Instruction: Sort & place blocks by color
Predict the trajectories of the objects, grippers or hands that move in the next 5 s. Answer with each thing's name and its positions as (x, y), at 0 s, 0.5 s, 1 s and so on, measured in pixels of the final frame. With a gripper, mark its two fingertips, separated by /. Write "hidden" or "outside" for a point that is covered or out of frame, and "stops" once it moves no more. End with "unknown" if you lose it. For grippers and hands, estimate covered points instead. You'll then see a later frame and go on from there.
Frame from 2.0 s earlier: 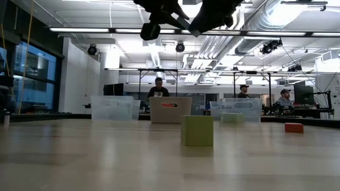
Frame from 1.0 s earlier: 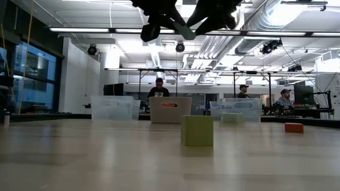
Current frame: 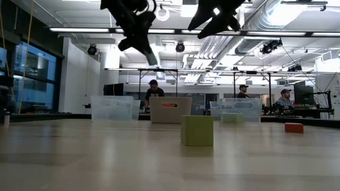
teal rectangular block: (150, 56) (129, 66) (118, 83) (113, 94) (112, 104) (111, 106) (110, 108) (110, 109) (110, 111) stops
robot's left gripper: (150, 54)/(150, 53) (129, 64)/(130, 63) (117, 81)/(118, 81) (113, 91)/(113, 91) (112, 101)/(112, 101) (105, 100)/(105, 100) (106, 100)/(107, 100) (107, 100)/(107, 100) (106, 100)/(110, 100) (109, 83)/(113, 83) (124, 58)/(127, 56)
robot's right gripper: (189, 31)/(197, 38) (191, 45)/(199, 49) (192, 51)/(200, 55) (193, 52)/(200, 55) (193, 52)/(200, 55) (193, 52)/(201, 55) (194, 53)/(201, 56) (194, 53)/(201, 56) (194, 53)/(201, 56) (200, 57)/(208, 65) (225, 71)/(241, 78)

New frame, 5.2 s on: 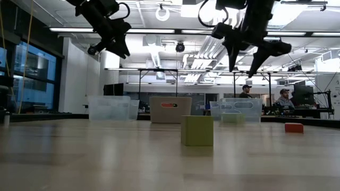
robot's left gripper: (125, 56)/(128, 55) (127, 56)/(130, 54) (128, 56)/(130, 55) (135, 53)/(137, 51) (141, 50)/(143, 47) (140, 50)/(142, 48) (139, 51)/(141, 49) (136, 53)/(138, 51) stops
robot's right gripper: (230, 73)/(247, 78) (254, 72)/(273, 76) (309, 52)/(321, 62) outside (329, 56)/outside (280, 67)/(307, 69) (276, 87)/(303, 85) (285, 121)/(314, 120) (283, 132)/(311, 133) (294, 127)/(322, 124) (291, 124)/(308, 120)

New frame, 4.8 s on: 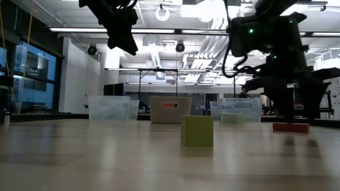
red rectangular block: (291, 127) (290, 127) (290, 127) (287, 127) (258, 113) (200, 82) (178, 59) (178, 51) (174, 72) (175, 88) (176, 92)
robot's right gripper: (293, 124)/(314, 120) (286, 124)/(298, 120) (286, 131)/(297, 128) (291, 133)/(299, 132) (255, 118)/(262, 119) (196, 82)/(202, 85) (175, 60)/(179, 64) (174, 53)/(177, 56) (170, 75)/(173, 77) (172, 93)/(175, 95) (169, 93)/(173, 95)

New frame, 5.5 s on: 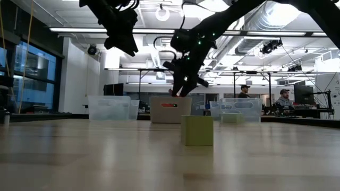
red rectangular block: (176, 96) (178, 101) (180, 106) hidden hidden hidden hidden hidden hidden hidden hidden
robot's left gripper: (135, 55)/(137, 53) (135, 55)/(137, 53) (135, 55)/(137, 53) (135, 55)/(137, 53) (133, 56)/(136, 53) (127, 59)/(129, 57) (117, 64)/(119, 62) (111, 65)/(113, 63) (111, 65)/(113, 63) stops
robot's right gripper: (173, 96)/(177, 98) (174, 106)/(178, 108) (173, 106)/(177, 108) (171, 106)/(178, 108) (168, 87)/(174, 89) (177, 73)/(182, 75) (178, 65)/(186, 69) (180, 49)/(191, 55) (178, 29)/(204, 41) (175, 49)/(206, 58) (184, 93)/(219, 97)

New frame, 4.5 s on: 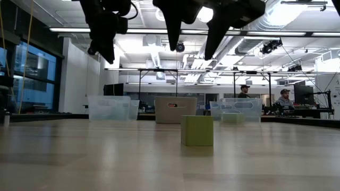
lime green cube: (197, 131) (197, 131) (197, 131) (197, 131) (197, 124) (187, 95) (185, 73) (195, 75) (205, 78) (215, 82) (224, 96)
robot's right gripper: (175, 49)/(206, 58) (184, 93)/(219, 97) (180, 110)/(216, 112) (178, 126)/(215, 126) (188, 127)/(204, 127) (179, 89)/(190, 90) (182, 68)/(188, 69) (198, 63)/(201, 62) (205, 69)/(209, 68) (212, 84)/(215, 83) (221, 98)/(225, 97)

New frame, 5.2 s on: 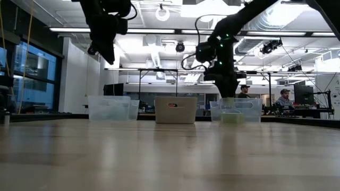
lime green cube: (228, 102) (234, 107) (234, 107) (233, 110) stops
robot's left gripper: (113, 64)/(114, 62) (116, 64)/(118, 62) (118, 63)/(119, 62) (118, 63)/(119, 62) (118, 63)/(119, 62) (121, 62)/(123, 60) stops
robot's right gripper: (225, 101)/(228, 101) (229, 108)/(232, 107) (229, 108)/(234, 107) (228, 103)/(233, 103) (227, 89)/(233, 89) (230, 85)/(236, 85) (244, 76)/(249, 76) (257, 64)/(262, 65) (259, 36)/(264, 39) (284, 33)/(289, 37) (330, 44)/(331, 51)

